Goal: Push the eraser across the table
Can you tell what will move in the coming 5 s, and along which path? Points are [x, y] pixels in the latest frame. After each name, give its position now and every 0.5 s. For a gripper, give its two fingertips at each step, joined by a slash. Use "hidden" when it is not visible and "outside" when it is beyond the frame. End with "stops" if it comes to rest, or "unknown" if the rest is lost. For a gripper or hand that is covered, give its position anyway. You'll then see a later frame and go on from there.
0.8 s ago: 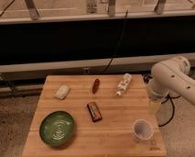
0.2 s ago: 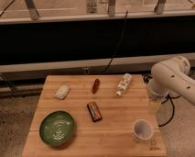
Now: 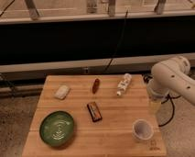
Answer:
robot's right gripper: [151, 113]/[145, 91] [151, 113]/[145, 91] [148, 113]/[142, 91] [143, 114]/[137, 92] [136, 115]/[130, 94] [131, 116]/[125, 96] [127, 118]/[121, 98] [125, 120]/[119, 100] [122, 120]/[117, 103] [120, 118]/[116, 107] [115, 114]/[114, 112]

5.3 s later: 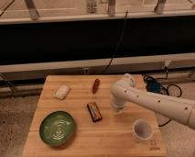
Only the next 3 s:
orange and black eraser: [94, 112] [94, 112] [94, 112] [93, 112] [91, 112] [87, 113] [82, 114]
robot's right gripper: [113, 114]/[112, 112] [108, 113]/[107, 112] [104, 111]/[103, 110] [100, 110]/[100, 108] [95, 109]/[95, 108] [89, 110]/[89, 108] [85, 109]/[84, 108]

